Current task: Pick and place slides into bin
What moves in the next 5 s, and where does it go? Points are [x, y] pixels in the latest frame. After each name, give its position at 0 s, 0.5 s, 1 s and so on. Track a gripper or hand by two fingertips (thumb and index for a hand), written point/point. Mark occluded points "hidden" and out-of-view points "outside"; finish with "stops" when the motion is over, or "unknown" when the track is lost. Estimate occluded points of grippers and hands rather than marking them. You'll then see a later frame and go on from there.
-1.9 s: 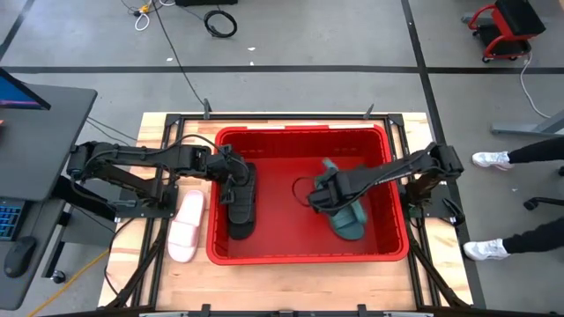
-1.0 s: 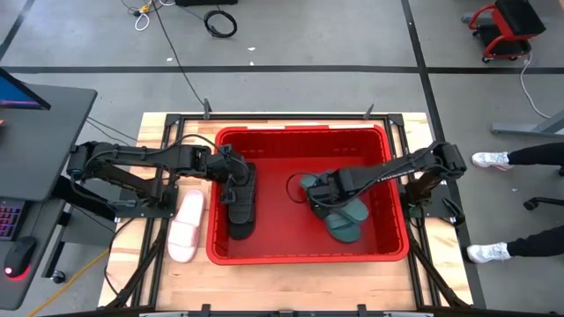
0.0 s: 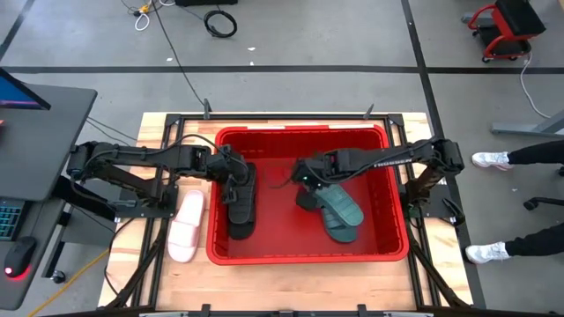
red plastic bin: [306, 194] [306, 194] [306, 194] [310, 194] [313, 192] [313, 188] [309, 188] [308, 188] [305, 185] [302, 181] [302, 181]
teal slide sandal: [336, 197] [345, 202] [355, 207] [361, 209] [365, 205] [362, 195] [359, 196] [360, 196] [358, 194] stops
teal slide sandal: [336, 210] [339, 214] [342, 217] [350, 218] [355, 215] [354, 207] [351, 208] [351, 207] [351, 203] stops
robot's left gripper: [244, 176]/[245, 177] [245, 176]/[245, 177] [245, 177]/[245, 177] [245, 177]/[245, 177] [248, 176]/[248, 176] [242, 174]/[243, 175] [235, 153]/[235, 154] [253, 177]/[253, 178] [239, 176]/[239, 176] [256, 155]/[256, 156] [209, 188]/[211, 193]
robot's right gripper: [297, 197]/[305, 177] [308, 205]/[304, 185] [334, 198]/[335, 179] [327, 209]/[331, 190] [348, 201]/[350, 182] [342, 202]/[342, 182] [333, 209]/[334, 189] [330, 218]/[330, 199] [340, 217]/[340, 198] [302, 196]/[303, 175] [292, 180]/[294, 157]

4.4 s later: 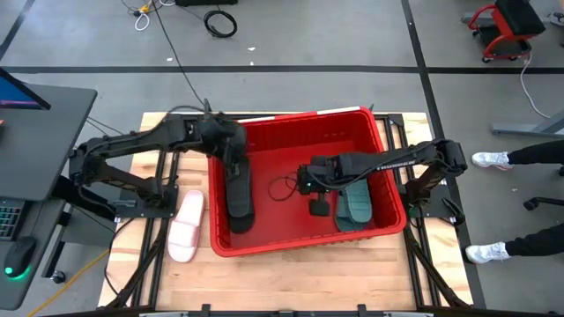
teal slide sandal: [355, 191] [355, 191] [355, 191] [355, 191] [355, 191] [356, 192] [356, 196] [355, 209] stops
teal slide sandal: [349, 200] [349, 200] [349, 200] [349, 200] [349, 200] [349, 200] [349, 204] [348, 218] stops
pink slide sandal: [186, 226] [186, 226] [186, 226] [186, 226] [186, 226] [183, 231] [180, 236] [180, 237] [230, 207] [282, 194] [301, 194]
robot's left gripper: [250, 157]/[250, 158] [231, 170]/[231, 174] [178, 225]/[182, 235] [180, 232]/[179, 242] [188, 221]/[187, 230] [180, 233]/[178, 240] [174, 246]/[174, 246] [167, 247]/[167, 247] [215, 206]/[215, 206] [279, 204]/[279, 205] [297, 198]/[297, 198]
robot's right gripper: [310, 202]/[311, 182] [293, 182]/[296, 160] [293, 178]/[295, 154] [308, 193]/[314, 169] [318, 207]/[324, 185] [319, 208]/[323, 187] [319, 222]/[321, 200] [311, 248]/[311, 225] [310, 229]/[311, 207] [339, 180]/[345, 160] [348, 174]/[354, 153]

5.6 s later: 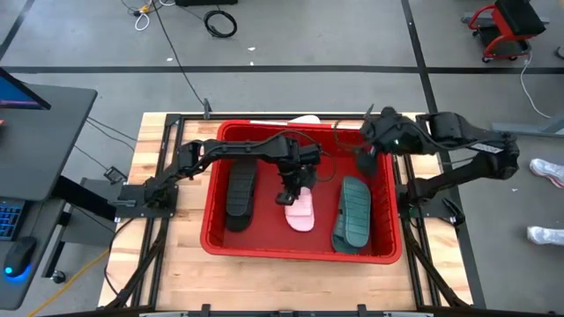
red plastic bin: [301, 191] [301, 191] [301, 191] [301, 195] [300, 210] stops
black slide sandal: [241, 187] [241, 187] [241, 187] [240, 191] [236, 206] stops
black slide sandal: [241, 199] [241, 199] [241, 199] [240, 203] [236, 219] stops
teal slide sandal: [355, 211] [355, 211] [355, 211] [355, 215] [354, 228] stops
teal slide sandal: [348, 221] [348, 221] [348, 221] [348, 225] [347, 240] stops
pink slide sandal: [299, 197] [299, 197] [299, 197] [298, 201] [297, 215] stops
robot's left gripper: [299, 196]/[297, 199] [304, 161]/[303, 172] [267, 84]/[273, 91] [250, 120]/[255, 124] [250, 125]/[254, 128] [247, 123]/[250, 127] [247, 124]/[250, 128] [248, 126]/[251, 130] stops
robot's right gripper: [347, 152]/[357, 134] [351, 114]/[367, 101] [338, 109]/[355, 103] [331, 126]/[348, 123] [320, 125]/[335, 124] [313, 128]/[327, 129] [315, 126]/[327, 130] [310, 129]/[322, 133] [308, 126]/[317, 128] [303, 126]/[306, 127] [299, 122]/[300, 122]

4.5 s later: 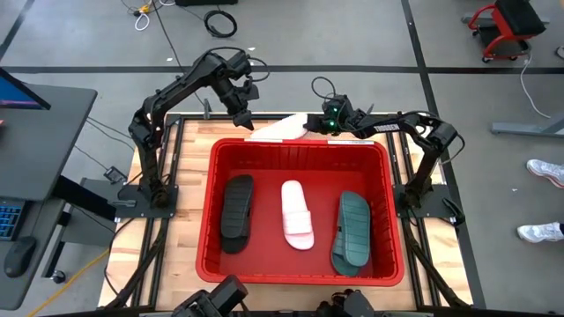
red plastic bin: [300, 210] [300, 210] [300, 210] [300, 210] [300, 210] [300, 210] [300, 210] [300, 210] [300, 210] [301, 206] [302, 199]
teal slide sandal: [347, 240] [347, 240] [347, 240] [347, 240] [347, 240] [347, 240] [347, 240] [347, 240] [347, 240] [348, 236] [349, 228]
pink slide sandal: [280, 130] [282, 124] [292, 107] [303, 120] [308, 167] [303, 186] [299, 205] [297, 213] [297, 215] [297, 213] [298, 209]
robot's left gripper: [251, 125]/[253, 129] [252, 127]/[253, 130] [251, 115]/[252, 120] [251, 125]/[253, 132] [250, 166]/[250, 174] [243, 179]/[241, 186] [237, 184]/[235, 190] [235, 183]/[233, 189] [235, 183]/[234, 189] [236, 183]/[235, 188] [240, 174]/[239, 179]
robot's right gripper: [303, 126]/[306, 127] [299, 122]/[300, 122] [309, 102]/[310, 101] [328, 107]/[328, 107] [340, 147]/[339, 146] [313, 180]/[313, 180] [299, 184]/[299, 183] [297, 185]/[297, 185] [300, 188]/[299, 185] [299, 180]/[299, 172] [296, 180]/[297, 168]

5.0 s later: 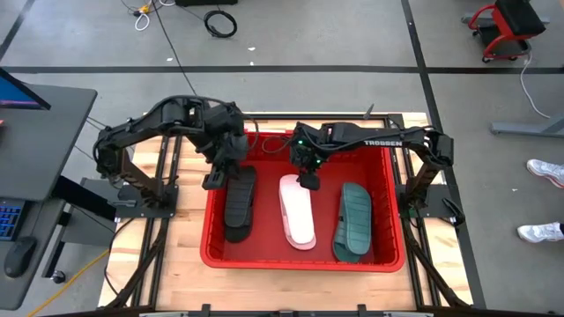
robot's left gripper: [240, 174]/[239, 179] [252, 170]/[251, 174] [264, 193]/[264, 196] [287, 183]/[287, 183] [294, 150]/[294, 151] [292, 150]/[292, 150] [284, 152]/[284, 153] [245, 155]/[245, 155] [197, 144]/[197, 147] [191, 154]/[191, 155] [199, 151]/[199, 153]
robot's right gripper: [296, 180]/[297, 168] [313, 176]/[313, 161] [321, 196]/[319, 181] [333, 186]/[332, 177] [378, 159]/[378, 159] [383, 159]/[383, 158] [397, 160]/[397, 159] [416, 162]/[415, 161] [377, 166]/[377, 166] [365, 167]/[365, 166] [365, 166]/[365, 166]

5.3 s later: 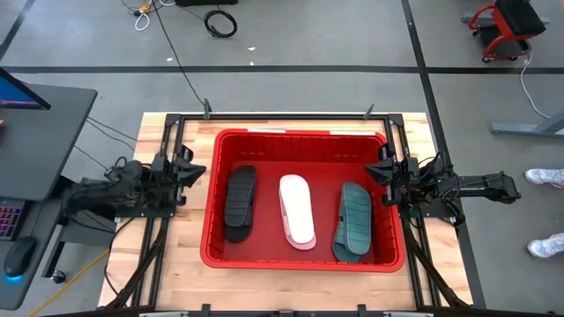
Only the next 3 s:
human hand: outside outside outside outside [0, 284]/[9, 276] [0, 259]/[8, 248] [0, 259]/[10, 248]
robot's left gripper: [205, 167]/[205, 169] [208, 174]/[207, 176] [217, 183]/[217, 185] [213, 180]/[213, 181] stops

